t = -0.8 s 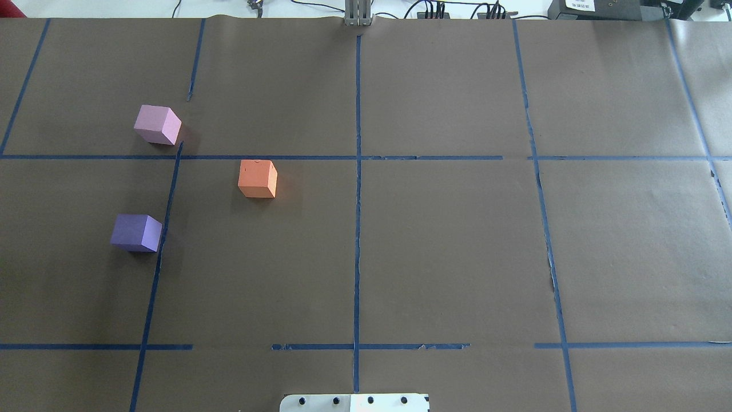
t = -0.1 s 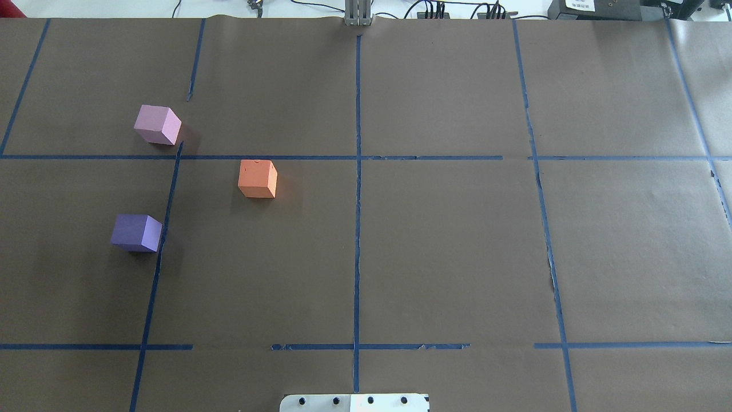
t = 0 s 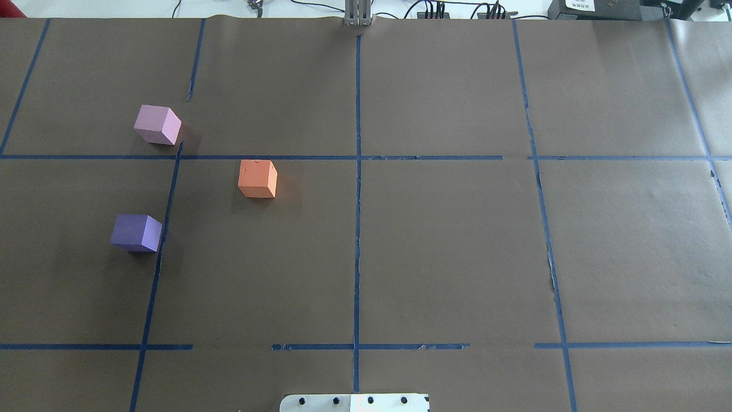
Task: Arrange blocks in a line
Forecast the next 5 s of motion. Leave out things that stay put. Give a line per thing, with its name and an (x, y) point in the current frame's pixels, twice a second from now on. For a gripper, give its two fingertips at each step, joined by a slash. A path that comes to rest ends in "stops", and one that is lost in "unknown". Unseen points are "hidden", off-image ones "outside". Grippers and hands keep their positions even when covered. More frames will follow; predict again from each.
orange block: (257, 179) (257, 179) (257, 179) (257, 179) (257, 179) (248, 177) (224, 172) (184, 164) (136, 157) (142, 165) (147, 171)
robot's left gripper: outside (19, 98)/(59, 100) (185, 128)/(228, 124) (227, 151)/(268, 146) (236, 167)/(277, 162) (239, 176)/(278, 172) (241, 173)/(265, 171) (156, 151)/(182, 151) (131, 150)/(157, 151) (138, 160)/(163, 162) (131, 163)/(167, 166)

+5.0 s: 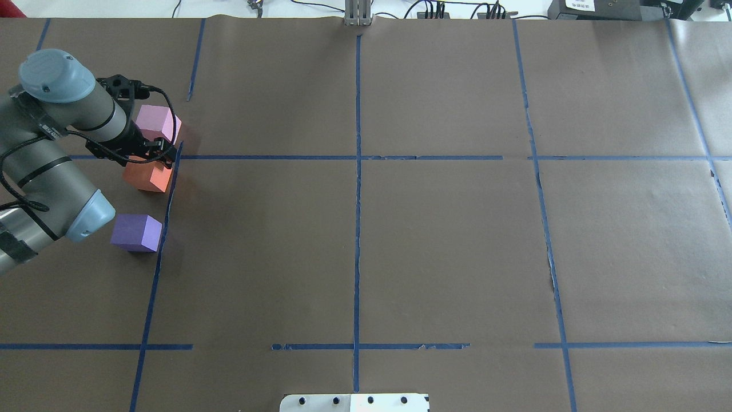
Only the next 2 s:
robot's left gripper: (130, 163)/(167, 166) (102, 128)/(145, 131) outside/(9, 97) outside outside

